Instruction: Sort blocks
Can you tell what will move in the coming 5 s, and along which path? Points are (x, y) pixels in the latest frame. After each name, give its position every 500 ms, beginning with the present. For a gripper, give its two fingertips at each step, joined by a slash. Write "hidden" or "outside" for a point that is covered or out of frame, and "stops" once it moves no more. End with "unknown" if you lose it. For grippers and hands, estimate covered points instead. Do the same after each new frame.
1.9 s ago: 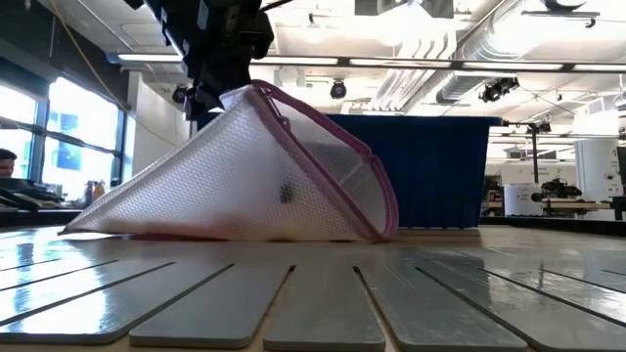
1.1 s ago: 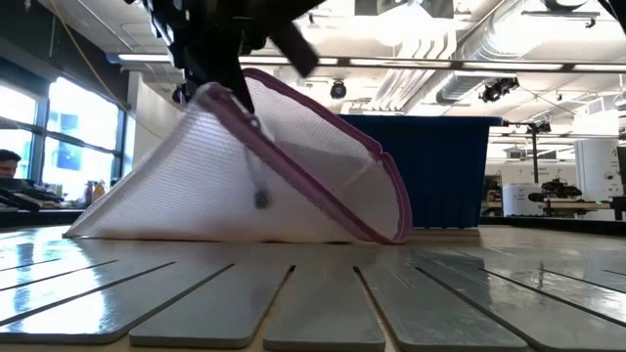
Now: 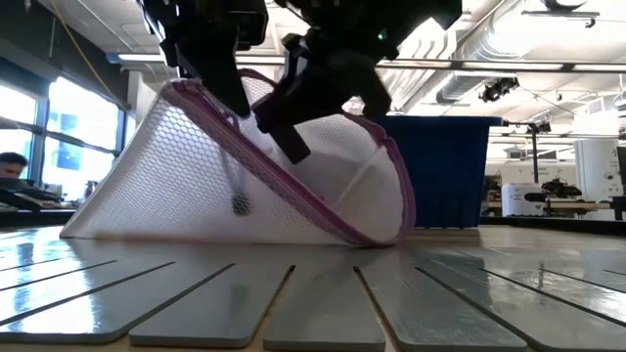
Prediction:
long purple block: (285, 136) (296, 158) (324, 173) (369, 222) (378, 232) (357, 232) (335, 233) (328, 233) (321, 232) (314, 232) (310, 231)
robot's left gripper: (248, 109)/(248, 109) (255, 106)/(255, 106) (262, 105)/(262, 105) stops
robot's right gripper: (261, 144)/(259, 139) (281, 163)/(277, 157) (304, 79)/(293, 75) (433, 90)/(400, 96) (469, 213)/(428, 216) (382, 226)/(381, 226) (366, 242)/(366, 242) (384, 259)/(384, 259) (325, 213)/(325, 213) (356, 92)/(356, 92) (370, 15)/(370, 16)

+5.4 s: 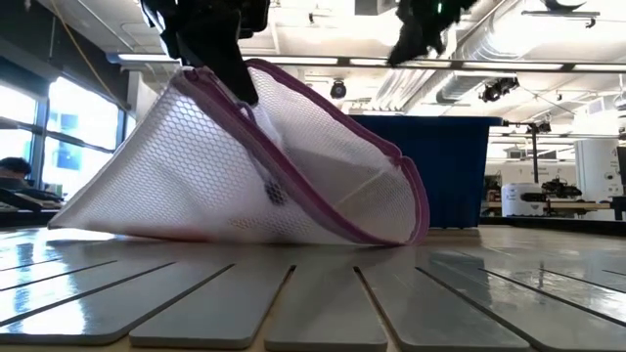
long purple block: (309, 230) (319, 232) (324, 233) (325, 233) (325, 233) (326, 233) (329, 233) (329, 233) (329, 233) hidden hidden
dark slim block: hidden hidden hidden hidden hidden hidden (382, 49) hidden (377, 75) hidden hidden
robot's left gripper: (255, 96)/(255, 96) (259, 103)/(259, 103) (259, 106)/(259, 106) (259, 106)/(259, 106) (259, 107)/(259, 107) (259, 107)/(259, 107) (260, 108)/(260, 108) (260, 106)/(260, 106) (264, 101)/(264, 101) (262, 97)/(262, 97) (269, 93)/(269, 93)
robot's right gripper: (382, 73)/(385, 75) (381, 160)/(386, 162) (378, 204)/(384, 204) (377, 219)/(384, 217) (382, 225)/(387, 223) (381, 178)/(384, 177) (367, 65)/(368, 68) outside (382, 11)/(367, 17) (315, 154)/(307, 146) (329, 170)/(311, 150)

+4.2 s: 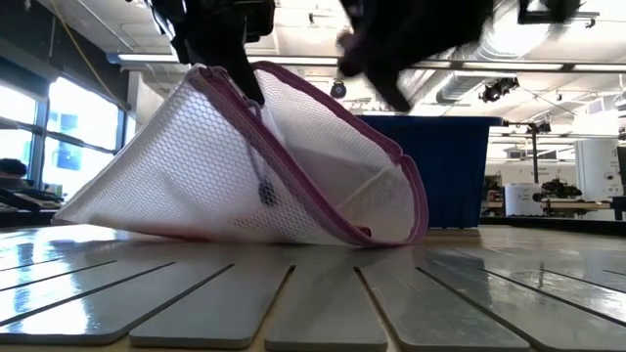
white mesh bag with pink zipper: (252, 167) (256, 170) (259, 173) (262, 176) stops
robot's left gripper: (262, 99)/(262, 99) (267, 93)/(267, 93) (270, 95)/(270, 95) (274, 98)/(274, 98) (272, 100)/(272, 100) (274, 104)/(274, 104) stops
robot's right gripper: (362, 92)/(346, 90) (314, 170)/(306, 156) (338, 113)/(319, 105) (359, 23)/(367, 32) (357, 117)/(378, 124) (358, 114)/(376, 123) (359, 126)/(380, 136) (363, 144)/(388, 156) (373, 180)/(400, 187) (369, 184)/(395, 190) (369, 184)/(395, 190)

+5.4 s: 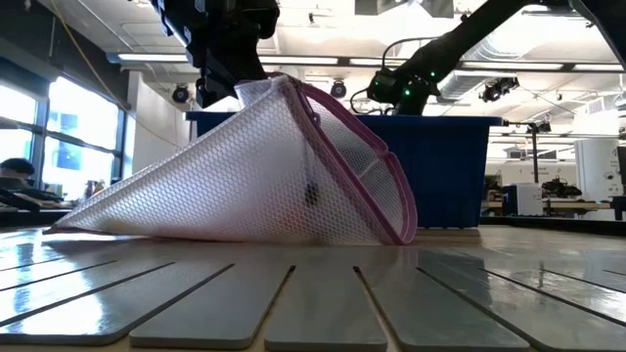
robot's right gripper: (369, 184)/(395, 190) (368, 183)/(395, 190) (372, 182)/(399, 189) (389, 212)/(419, 215) (394, 223)/(424, 225) (396, 226)/(414, 226) (386, 215)/(398, 215) (370, 171)/(370, 171) (379, 208)/(391, 208) (381, 223)/(394, 222) (384, 206)/(387, 206)

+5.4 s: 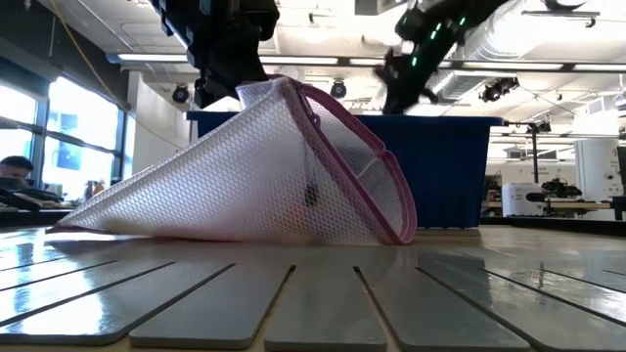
dark maroon block: hidden (392, 11) hidden hidden (428, 61) (417, 70) (402, 82) (388, 95) (361, 117) (333, 137) hidden
robot's right gripper: (380, 133)/(382, 133) (367, 25)/(368, 28) outside (371, 7)/(370, 12) (378, 81)/(378, 86) (342, 89)/(344, 94) (346, 101)/(348, 106) (345, 106)/(347, 110) (316, 154)/(316, 156) (304, 179)/(308, 176) (320, 92)/(314, 94)

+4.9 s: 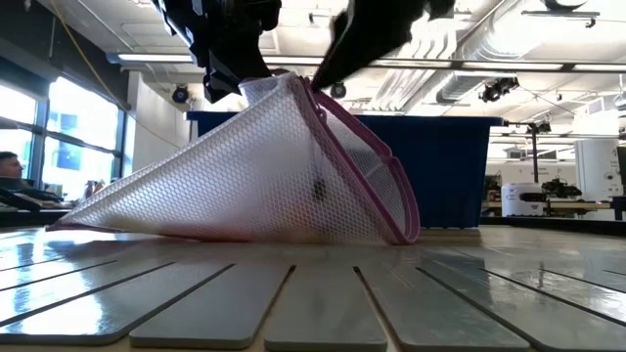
robot's right gripper: (315, 118)/(310, 118) (375, 24)/(372, 33) (469, 125)/(463, 140) (432, 71)/(429, 92) outside/(381, 14) (401, 57)/(402, 74) (406, 76)/(402, 95) (398, 76)/(395, 97) (391, 111)/(388, 120) (357, 131)/(365, 139) (356, 121)/(363, 132)

